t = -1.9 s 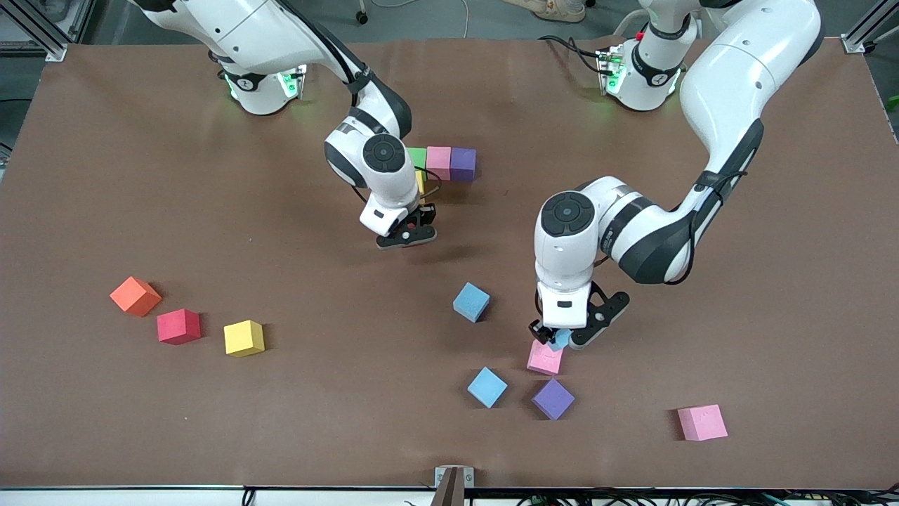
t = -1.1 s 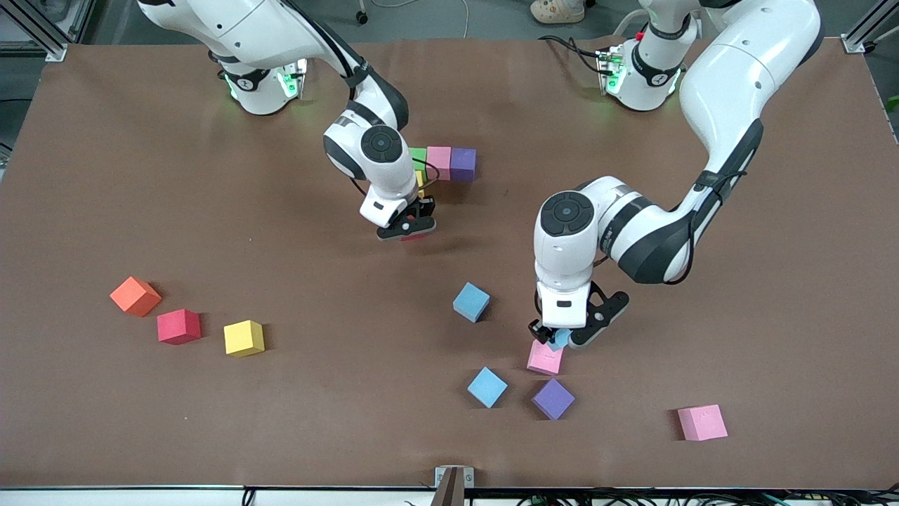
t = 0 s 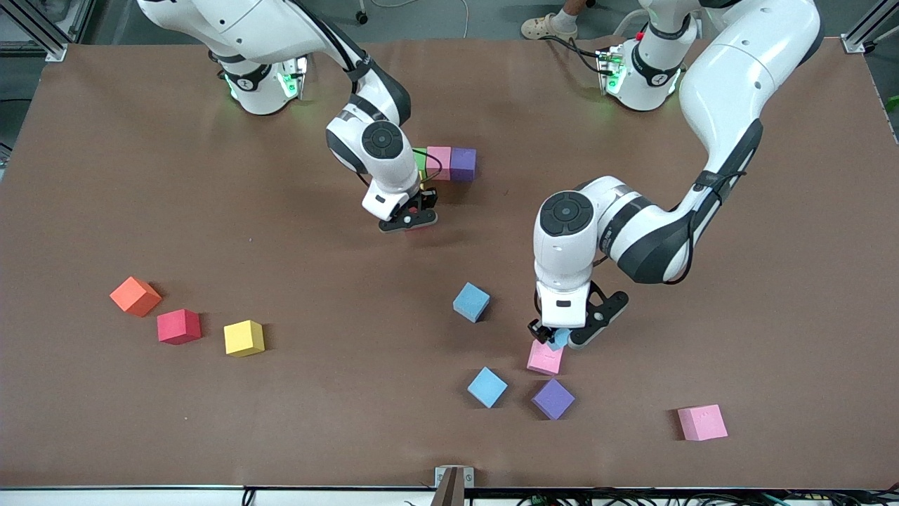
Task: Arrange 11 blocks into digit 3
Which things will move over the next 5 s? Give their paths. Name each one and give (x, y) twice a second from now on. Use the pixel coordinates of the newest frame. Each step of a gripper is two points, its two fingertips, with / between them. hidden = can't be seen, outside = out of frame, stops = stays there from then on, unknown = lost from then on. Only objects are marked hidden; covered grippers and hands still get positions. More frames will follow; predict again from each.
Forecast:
light blue block: (558, 335) (558, 335) (558, 335) (558, 335) (558, 334) (556, 333) (534, 293) (494, 245) (461, 219) (445, 212) (438, 211)
robot's left gripper: (558, 333)/(561, 331) (557, 333)/(560, 331) (557, 333)/(560, 331) (557, 333)/(560, 331) (557, 333)/(559, 330) (556, 332)/(559, 330) (533, 294)/(535, 291) (491, 242)/(491, 239) (460, 216)/(461, 213) (446, 212)/(446, 209) (438, 211)/(438, 208)
robot's right gripper: (404, 216)/(422, 212) (404, 215)/(422, 211) (405, 213)/(423, 209) (405, 211)/(423, 206) (403, 209)/(425, 204) (375, 242)/(412, 239) (264, 293)/(303, 305) (215, 309)/(255, 313) (226, 324)/(264, 314) (214, 341)/(253, 327) (214, 344)/(252, 329)

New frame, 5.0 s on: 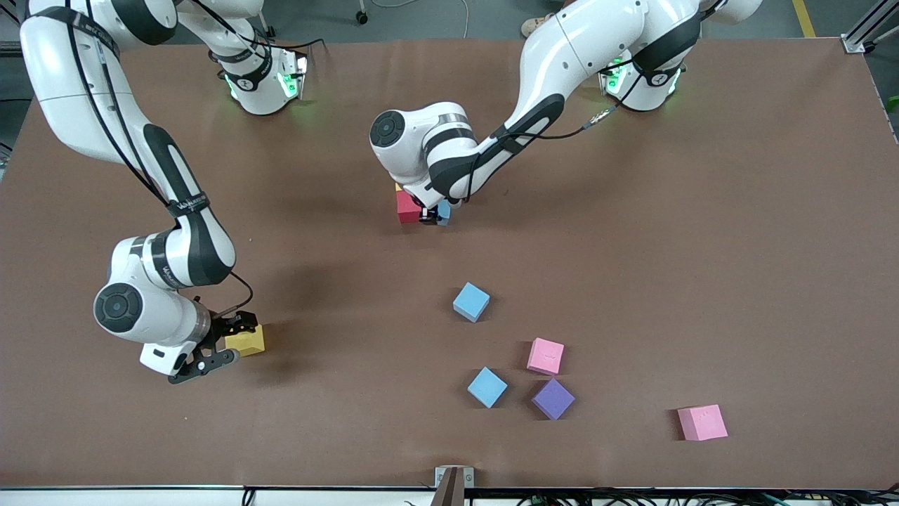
yellow block: (244, 337) (244, 337) (244, 337) (244, 337) (245, 337) (248, 338) (266, 342) (334, 322) (379, 294) (399, 272) (406, 255)
robot's left gripper: (438, 211)/(438, 208) (436, 210)/(436, 207) (432, 206)/(433, 202) (431, 205)/(432, 202) (432, 209)/(432, 203) (430, 228)/(432, 196) (425, 209)/(434, 176) (488, 276)/(507, 241) (533, 317)/(563, 288) (600, 340)/(639, 322) (679, 380)/(720, 371)
robot's right gripper: (213, 345)/(251, 329) (216, 346)/(253, 330) (221, 348)/(258, 333) (222, 348)/(258, 333) (224, 348)/(260, 333) (234, 345)/(256, 336) (247, 349)/(269, 341) (324, 325)/(345, 320) (369, 294)/(390, 289) (386, 270)/(407, 265) (391, 255)/(411, 250)

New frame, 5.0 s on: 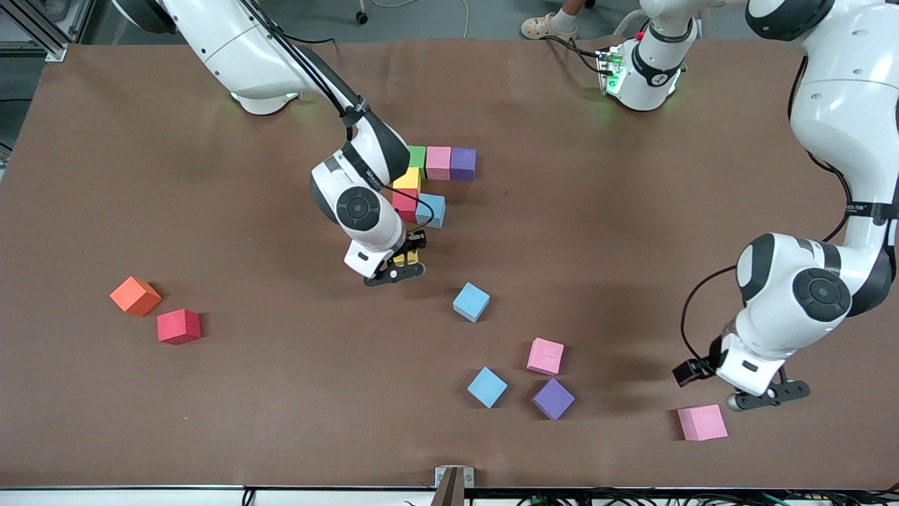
yellow block: (406, 254) (413, 244) (419, 236) (419, 235) (418, 235) (409, 244) (407, 243) (407, 241) (405, 239) stops
pink block: (702, 423) (702, 423) (702, 423) (702, 423) (702, 425) (712, 411) (639, 358) hidden hidden hidden hidden
robot's left gripper: (681, 383)/(722, 374) (689, 404)/(729, 400) (695, 420)/(734, 415) (686, 425)/(725, 421) (701, 432)/(707, 431) (714, 412)/(716, 412) (644, 359)/(645, 358) (577, 303)/(577, 301) (527, 261)/(527, 259) (507, 244)/(507, 243) (502, 237)/(502, 236)
robot's right gripper: (392, 254)/(413, 249) (400, 246)/(420, 241) (407, 238)/(427, 233) (407, 237)/(426, 233) (407, 237)/(427, 232) (395, 246)/(415, 242) (394, 246)/(414, 242) (392, 242)/(412, 238) stops

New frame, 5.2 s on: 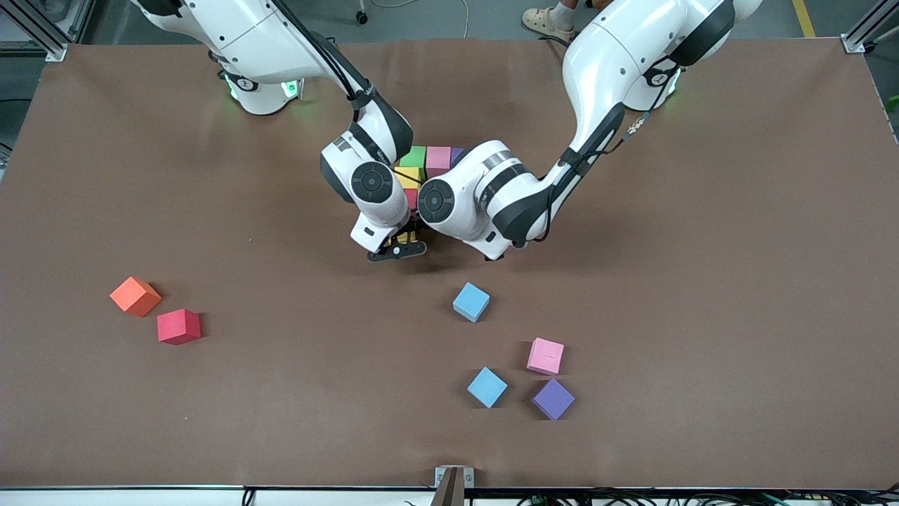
pink block: hidden hidden hidden (473, 201) (472, 207) (469, 217) (460, 215) stops
robot's left gripper: (503, 235)/(502, 234) (498, 228)/(497, 227) (481, 212)/(481, 211) (473, 201)/(473, 200) (475, 206)/(475, 205) (470, 218)/(470, 216) (461, 213)/(462, 212) stops
robot's right gripper: (387, 236)/(416, 230) (350, 270)/(387, 268) (244, 308)/(281, 319) (167, 323)/(206, 323) (155, 335)/(194, 323) (151, 347)/(189, 328) (142, 353)/(180, 330) (147, 352)/(183, 329) (137, 350)/(173, 326) (142, 341)/(178, 324) (143, 340)/(179, 323)

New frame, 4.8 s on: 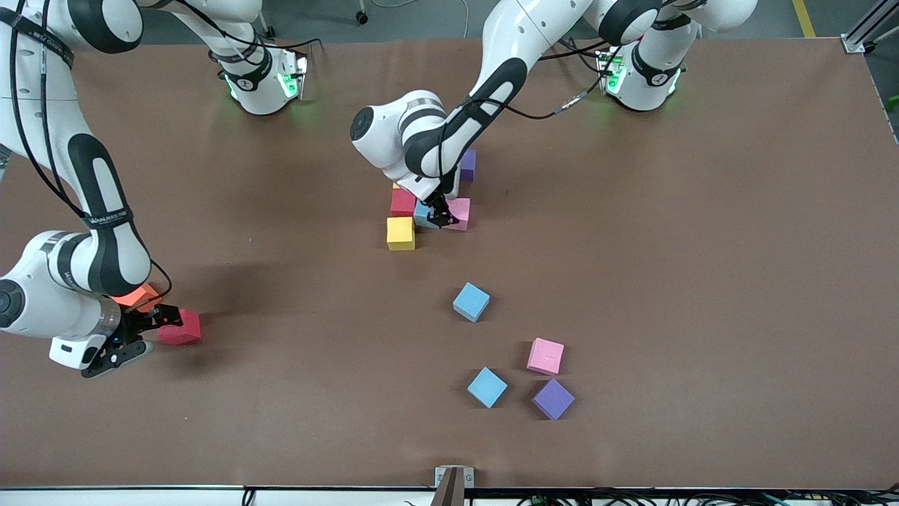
red block: (178, 326) (178, 326) (179, 327) (181, 329) (181, 329) (181, 329) (183, 330) (217, 331) (305, 330) (376, 304) (398, 284)
robot's left gripper: (457, 214)/(457, 211) (450, 227)/(453, 197) (439, 209)/(447, 176) (491, 268)/(507, 230) (556, 332)/(570, 292) (579, 367)/(590, 328) (548, 374)/(560, 337) (533, 375)/(544, 340) (535, 374)/(545, 339) (542, 372)/(548, 349) (546, 368)/(548, 359)
robot's right gripper: (143, 340)/(179, 323) (145, 339)/(180, 322) (147, 337)/(182, 320) (157, 334)/(191, 317) (158, 335)/(192, 317) (161, 340)/(194, 322) (166, 340)/(188, 327) (195, 348)/(215, 336) (289, 340)/(312, 334) (365, 308)/(388, 306) (387, 288)/(409, 287)

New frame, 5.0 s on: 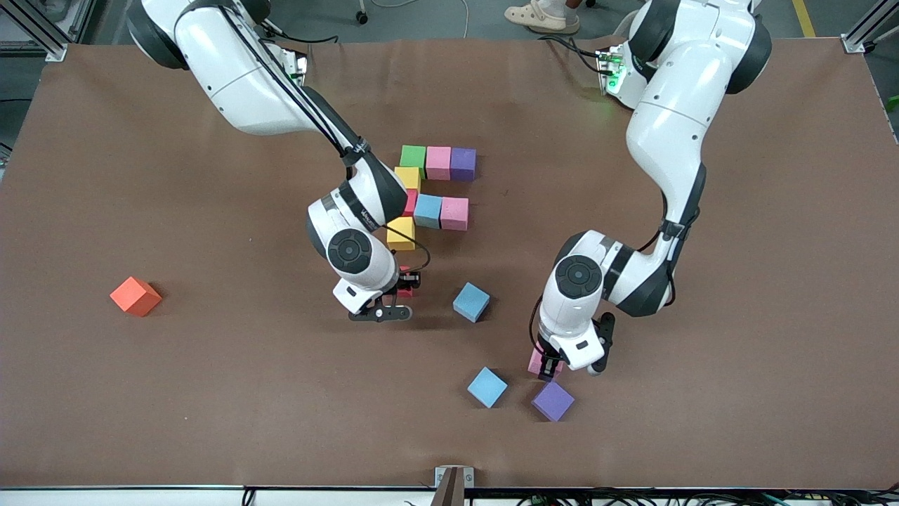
red block: (399, 282) (398, 275) (400, 265) stops
pink block: (546, 360) (544, 336) (520, 319) (493, 312) (473, 308) (460, 299) (453, 291) (448, 285) (443, 280) (437, 272) (434, 268)
robot's left gripper: (546, 367)/(549, 358) (546, 337)/(548, 328) (520, 323)/(521, 313) (492, 319)/(492, 309) (474, 313)/(473, 304) (461, 304)/(461, 295) (454, 297)/(454, 288) (448, 290)/(448, 281) (444, 285)/(445, 277) (438, 276)/(438, 267) (432, 272)/(432, 264)
robot's right gripper: (387, 287)/(409, 286) (383, 278)/(405, 277) (389, 268)/(410, 268) (389, 268)/(410, 267) (388, 267)/(410, 266) (389, 267)/(410, 266) (387, 266)/(412, 264) (379, 262)/(417, 259) (314, 291)/(355, 294) (174, 311)/(218, 321) (34, 275)/(88, 282)

